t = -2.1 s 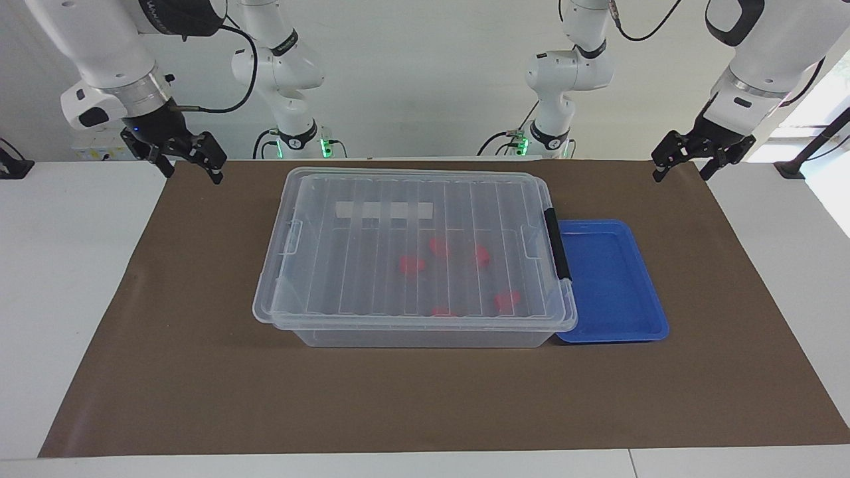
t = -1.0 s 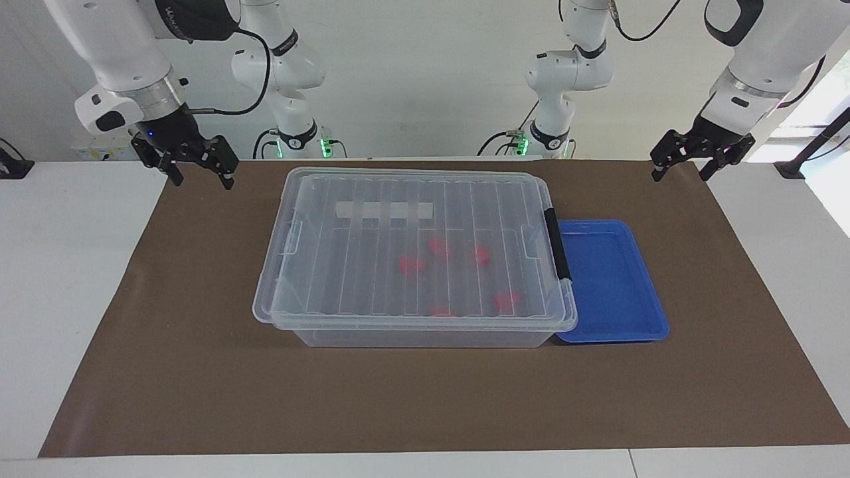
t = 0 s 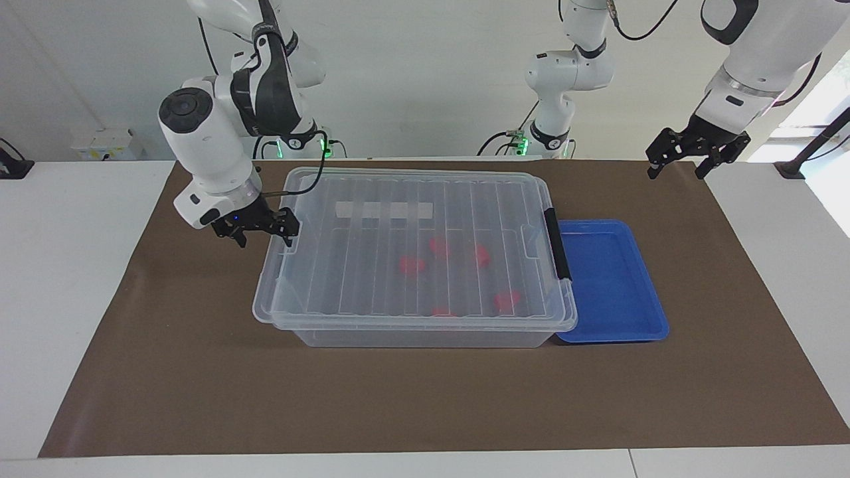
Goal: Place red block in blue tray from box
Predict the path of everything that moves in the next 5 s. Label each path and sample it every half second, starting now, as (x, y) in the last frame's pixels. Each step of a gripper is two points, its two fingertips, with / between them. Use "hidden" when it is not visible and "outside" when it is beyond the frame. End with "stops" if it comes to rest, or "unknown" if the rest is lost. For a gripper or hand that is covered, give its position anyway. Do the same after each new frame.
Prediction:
clear plastic lid: (416, 243) (416, 243) (414, 243) (401, 242) (383, 240) (363, 240) (347, 239) (334, 238) (321, 238) (316, 238) (312, 238)
robot's left gripper: (656, 175)/(701, 174) (657, 175)/(701, 173) (650, 175)/(695, 174) (650, 176)/(695, 175) (635, 180)/(680, 179) (602, 190)/(646, 189) (548, 204)/(590, 203) (509, 219)/(548, 216) (487, 243)/(523, 238) (473, 255)/(506, 250) (466, 261)/(496, 255)
robot's right gripper: (244, 243)/(287, 243) (249, 238)/(290, 238) (242, 237)/(283, 237) (229, 239)/(270, 238) (212, 239)/(254, 239) (191, 239)/(233, 238) (176, 238)/(219, 236) (162, 238)/(206, 236) (150, 237)/(194, 234) (142, 236)/(186, 232) (140, 236)/(184, 232)

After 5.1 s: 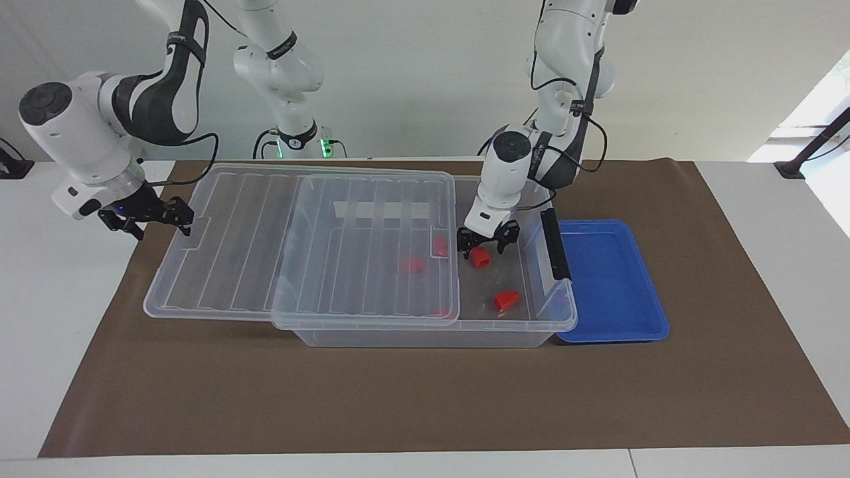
red block: (479, 255) (487, 247) (505, 227) (537, 209) (572, 218) (601, 240) (590, 260) stops
robot's left gripper: (468, 261)/(494, 256) (476, 261)/(488, 258) (493, 230)/(505, 227) (537, 204)/(550, 203) (597, 214)/(611, 214) (596, 241)/(609, 241) (585, 262)/(598, 262) (578, 260)/(607, 260) (599, 241)/(638, 240) (636, 203)/(680, 202) (659, 192)/(702, 188)
robot's right gripper: (140, 235)/(184, 232) (138, 235)/(183, 232) (132, 229)/(179, 224) (140, 215)/(189, 211) (160, 210)/(209, 207) (161, 210)/(209, 207) (163, 209)/(212, 206) (164, 208)/(213, 207) (165, 208)/(214, 206) (169, 204)/(218, 202) (153, 208)/(189, 207)

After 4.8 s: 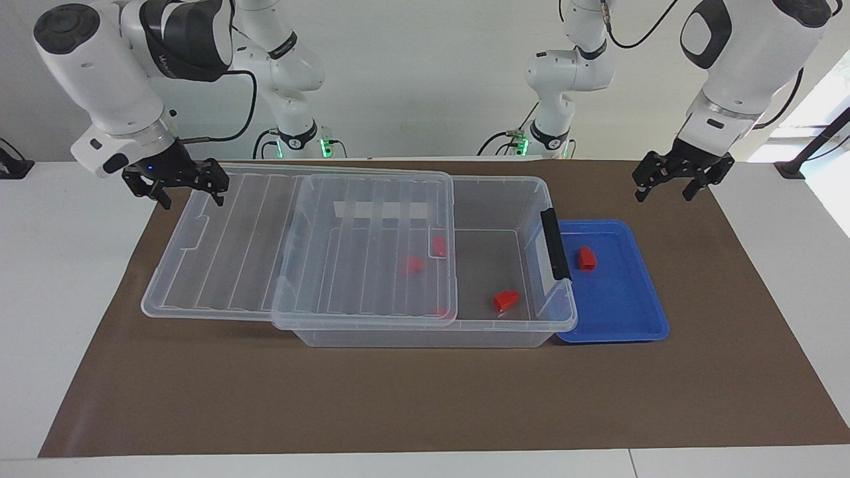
clear plastic lid: (308, 238) (308, 238) (308, 238) (309, 238) (333, 239) (353, 239) (369, 238) (385, 236) (385, 236) (387, 236) (392, 235)
robot's right gripper: (164, 204)/(212, 202) (140, 223)/(150, 222) (155, 235)/(156, 235) (171, 240)/(171, 240) (187, 242)/(187, 242) (210, 246)/(211, 246) (231, 249)/(231, 249) (241, 249)/(242, 249) (241, 249)/(242, 249) (243, 249)/(243, 249) (246, 242)/(247, 242)

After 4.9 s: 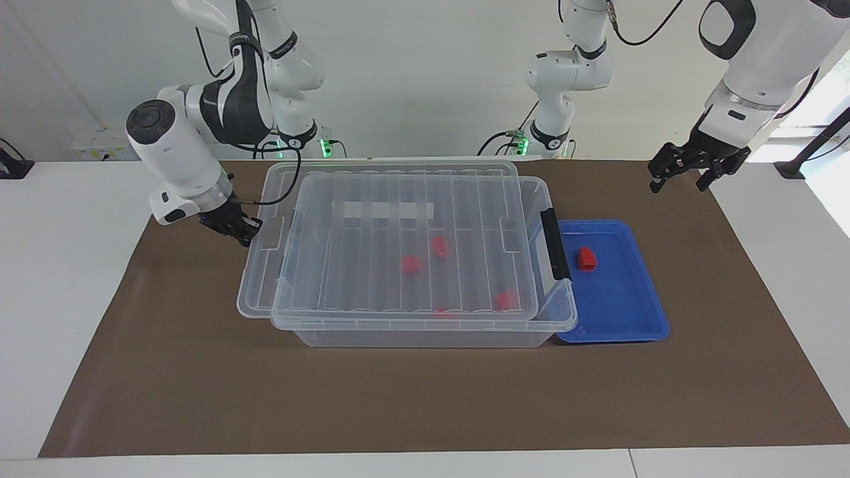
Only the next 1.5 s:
robot's right gripper: (246, 243)/(247, 244) (248, 242)/(249, 242) (244, 242)/(248, 242) (194, 215)/(234, 216)

